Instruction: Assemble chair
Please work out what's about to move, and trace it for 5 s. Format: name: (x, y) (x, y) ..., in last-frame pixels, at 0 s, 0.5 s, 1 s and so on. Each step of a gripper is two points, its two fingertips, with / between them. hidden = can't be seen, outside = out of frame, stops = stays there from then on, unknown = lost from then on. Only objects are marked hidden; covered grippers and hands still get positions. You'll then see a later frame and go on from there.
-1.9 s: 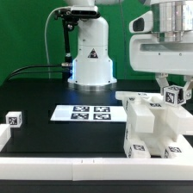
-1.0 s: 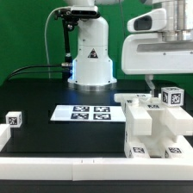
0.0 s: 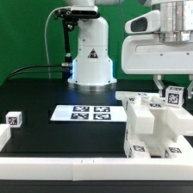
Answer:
white cube nut: (175, 96) (173, 97) (171, 97) (170, 98) (172, 97) (174, 97) (173, 98) stops
white chair assembly: (156, 124) (154, 125) (153, 125) (152, 125) (154, 125) stops
gripper: (169, 97)/(184, 97) (169, 96)/(180, 98) (165, 95)/(187, 99) (159, 97)/outside (165, 98)/(187, 99) (169, 98)/(183, 99) (172, 98)/(180, 100) (161, 97)/(187, 100) (158, 97)/outside (156, 100)/(190, 99) (165, 100)/(181, 100)

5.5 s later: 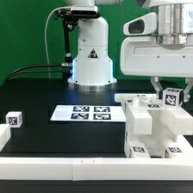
white chair assembly: (155, 125) (155, 125) (154, 125) (154, 125) (154, 125) (155, 125) (155, 125) (154, 125) (151, 125) stops
gripper: (166, 99)/(180, 100) (168, 99)/(178, 101) (165, 98)/(182, 102) (160, 98)/outside (158, 102)/(191, 100) (164, 102)/(184, 102) (167, 101)/(180, 103) (169, 101)/(177, 103) (170, 101)/(173, 104) (173, 101)/(173, 105) (174, 99)/(172, 107)

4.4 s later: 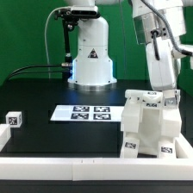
gripper: (173, 101)/(172, 105) (174, 100)/(172, 106) (164, 86)/(165, 90) (156, 78)/(159, 80) (132, 74)/(140, 74) (107, 73)/(129, 68) (77, 83)/(106, 77) (75, 86)/(106, 80) (44, 100)/(73, 99) (43, 102)/(71, 99) (8, 102)/(37, 100)

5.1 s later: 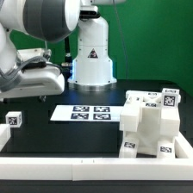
white cube nut: (14, 119) (14, 119) (14, 119) (14, 119) (19, 119) (44, 106) (46, 111) (50, 116) (49, 119) stops
gripper: (10, 101)/(38, 98) outside/(26, 110) outside/(26, 114) (6, 117)/(28, 116) (13, 116)/(25, 116) (40, 106)/(51, 106) (41, 112)/(52, 112) (48, 119)/(59, 119) (44, 120)/(56, 121) (43, 120)/(54, 121) (36, 120)/(61, 122)

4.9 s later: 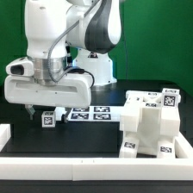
white cube nut: (49, 119) (49, 119) (49, 119) (49, 119) (49, 119) (49, 119) (49, 119) (50, 115) (50, 95) (49, 100) (87, 83)
gripper: (39, 120)/(58, 121) (37, 116)/(63, 117) (35, 110)/(62, 110) (40, 114)/(67, 110) (27, 112)/(54, 112) (32, 115)/(59, 117) (33, 118)/(59, 120) (41, 117)/(53, 118) (43, 93)/(56, 94) (41, 98)/(54, 98) (78, 79)/(92, 80)

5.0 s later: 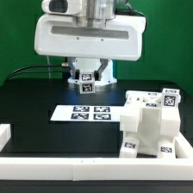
white cube nut: (170, 98) (170, 98) (170, 98) (170, 98) (171, 98) (171, 98) (171, 98) (171, 98) (171, 98) (169, 98) (164, 98)
white cube nut: (87, 83) (97, 81) (119, 82) (135, 85) (137, 89) (137, 89) (135, 89) (135, 89) (137, 89) (139, 90) (138, 93)
white chair assembly: (150, 124) (150, 124) (150, 124) (150, 124) (151, 124) (151, 124) (151, 124) (151, 124) (151, 124) (149, 124) (145, 124)
gripper: (78, 79)/(92, 80) (107, 67)/(121, 68) (124, 72)/(138, 73) (127, 81)/(141, 82) (129, 84)/(143, 85) (130, 84)/(144, 84) (128, 82)/(142, 82) (127, 83)/(140, 85) (129, 83)/(143, 84) (136, 82)/(150, 83) (129, 88)/(143, 89)

